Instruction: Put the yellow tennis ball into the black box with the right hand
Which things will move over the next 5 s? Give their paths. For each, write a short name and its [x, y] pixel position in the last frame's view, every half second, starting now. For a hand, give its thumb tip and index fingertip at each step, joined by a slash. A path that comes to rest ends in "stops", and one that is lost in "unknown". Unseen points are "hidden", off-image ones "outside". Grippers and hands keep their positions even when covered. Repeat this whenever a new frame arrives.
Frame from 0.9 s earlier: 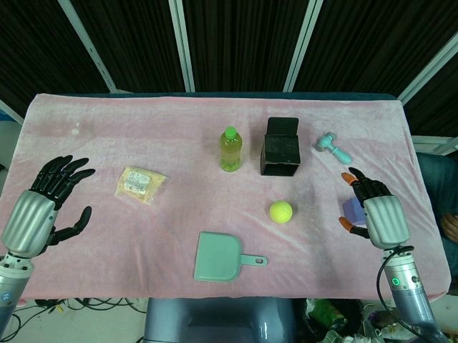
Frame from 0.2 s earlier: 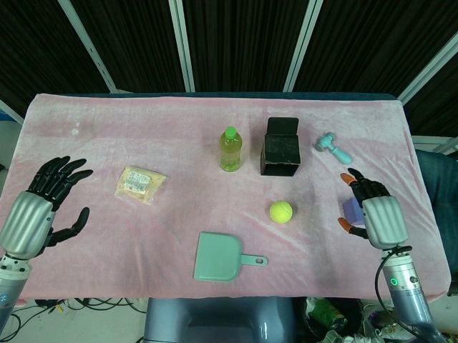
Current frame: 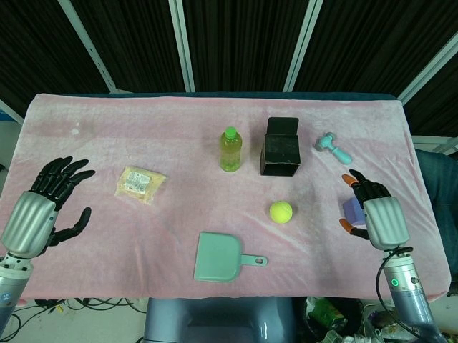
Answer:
yellow tennis ball: [281, 212] [281, 212] [281, 212] [281, 212] [281, 212] [281, 212] [281, 212] [278, 205] [277, 196] [273, 179] [276, 173]
left robot hand: [89, 209]/[94, 172] [56, 226]/[60, 190] [31, 245]/[34, 211] [26, 254]/[29, 221] [24, 254]/[26, 222] [23, 254]/[26, 222] [22, 254]/[25, 221] [22, 253]/[24, 220] [22, 252]/[24, 220] [21, 252]/[22, 219] [20, 251]/[20, 218]
right robot hand: [341, 220]/[343, 176] [348, 229]/[352, 203] [357, 245]/[363, 239] [344, 258]/[350, 259] [319, 251]/[324, 252] [298, 242]/[303, 244] [285, 237]/[290, 239] [279, 230]/[284, 231] [275, 219]/[280, 220] [270, 207]/[276, 207] [269, 196]/[274, 197]

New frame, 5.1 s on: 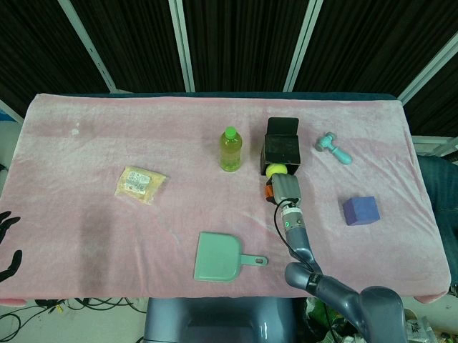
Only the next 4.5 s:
yellow tennis ball: [276, 171] [280, 167] [283, 164] stops
left robot hand: [19, 251]/[20, 218] [19, 251]/[20, 218] [19, 250]/[19, 217] [18, 250]/[18, 217] [18, 250]/[18, 217] [17, 250]/[17, 217] [17, 250]/[17, 217] [18, 249]/[18, 217] [25, 248]/[26, 214] [29, 247]/[30, 214]
right robot hand: [268, 194]/[273, 194] [271, 188]/[276, 188] [272, 185]/[277, 185] [272, 185]/[277, 185] [270, 186]/[276, 186] [271, 187]/[276, 187] [272, 191]/[277, 191] [275, 202]/[280, 202] [333, 222]/[330, 189] [391, 244]/[399, 199]

